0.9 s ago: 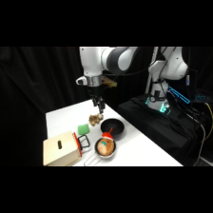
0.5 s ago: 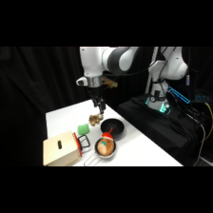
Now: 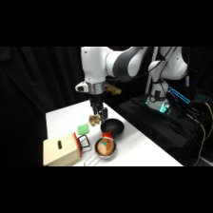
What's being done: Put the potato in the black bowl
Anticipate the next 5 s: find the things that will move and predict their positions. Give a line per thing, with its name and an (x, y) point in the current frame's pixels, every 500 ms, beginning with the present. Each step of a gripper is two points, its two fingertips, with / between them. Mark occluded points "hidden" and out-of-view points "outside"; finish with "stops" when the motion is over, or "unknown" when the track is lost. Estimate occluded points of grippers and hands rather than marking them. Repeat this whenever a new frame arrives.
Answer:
plush potato with red hat: (106, 145) (106, 145) (106, 145) (106, 146) (106, 146) (104, 139) (104, 128) (107, 120) (110, 122) (111, 126) (111, 126)
gripper: (96, 113)/(103, 122) (96, 126)/(104, 136) (100, 136)/(108, 146) (102, 143)/(107, 149) (103, 145)/(104, 147) (102, 137)/(103, 139) (101, 124)/(102, 126) (105, 115)/(106, 116) (108, 117)/(109, 119) (105, 116)/(110, 123) (103, 108)/(109, 116)

